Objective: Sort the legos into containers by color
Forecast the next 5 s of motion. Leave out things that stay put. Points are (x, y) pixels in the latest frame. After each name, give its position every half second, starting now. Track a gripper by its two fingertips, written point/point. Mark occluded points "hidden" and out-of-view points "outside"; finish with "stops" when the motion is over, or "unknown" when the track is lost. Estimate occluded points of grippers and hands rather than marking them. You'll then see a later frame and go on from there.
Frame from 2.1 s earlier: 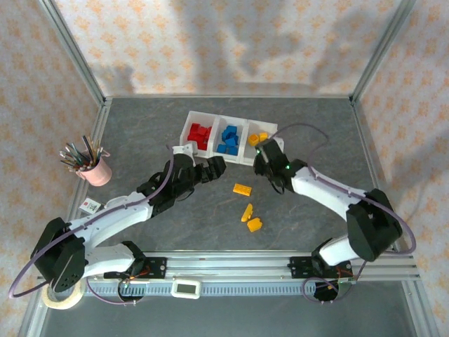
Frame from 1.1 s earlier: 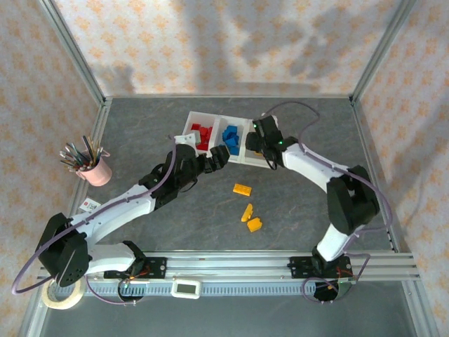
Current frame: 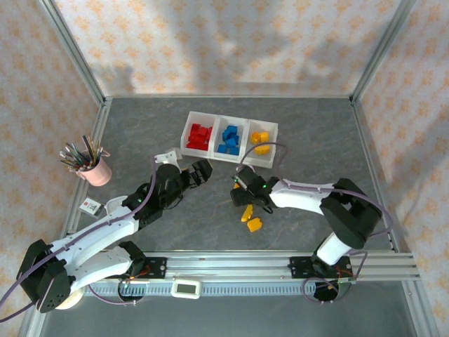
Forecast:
yellow rectangular lego brick: (242, 190) hidden hidden hidden hidden hidden (250, 152) stops
robot's left gripper: (190, 168)/(208, 159) (188, 169)/(206, 160) (187, 168)/(206, 159) (187, 168)/(205, 159) (192, 164)/(211, 156) (199, 156)/(218, 148) (200, 155)/(219, 146) (197, 156)/(215, 149) (196, 175)/(215, 168) (193, 179)/(211, 171) (191, 178)/(209, 170)
robot's right gripper: (236, 192)/(254, 186) (238, 184)/(254, 180) (240, 184)/(250, 182) (242, 184)/(248, 182) (242, 167)/(247, 167) (252, 139)/(258, 139) (249, 130)/(261, 132) (251, 151)/(267, 151) (247, 188)/(265, 188) (238, 203)/(253, 204) (234, 204)/(241, 205)

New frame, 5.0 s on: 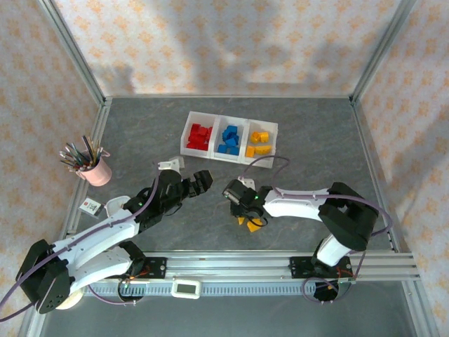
narrow yellow curved lego: (243, 216) hidden hidden hidden (250, 145) stops
robot's left gripper: (191, 178)/(209, 170) (190, 178)/(209, 170) (194, 161)/(214, 153) (196, 154)/(216, 145) (198, 154)/(217, 146) (200, 175)/(219, 169) (198, 184)/(217, 176) (196, 184)/(215, 176) (195, 183)/(214, 175) (188, 166)/(208, 158) (189, 157)/(209, 148)
robot's right gripper: (234, 204)/(241, 205) (234, 194)/(239, 194) (259, 138)/(264, 139) (252, 126)/(264, 128) (258, 137)/(274, 140) (252, 179)/(272, 179) (239, 217)/(259, 215) (239, 222)/(253, 220) (240, 216)/(249, 215) (251, 164)/(260, 165) (259, 130)/(268, 132)

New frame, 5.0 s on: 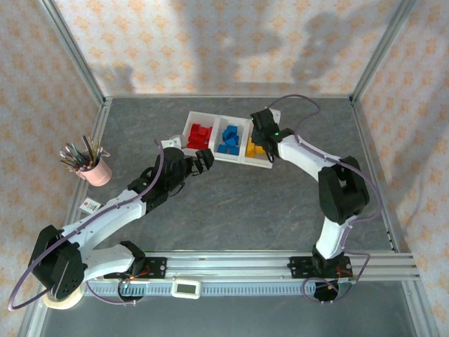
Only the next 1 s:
robot's left gripper: (189, 157)/(209, 148) (185, 154)/(205, 145) (127, 153)/(150, 139)
robot's right gripper: (259, 130)/(268, 132) (257, 121)/(277, 126) (315, 138)/(338, 153)

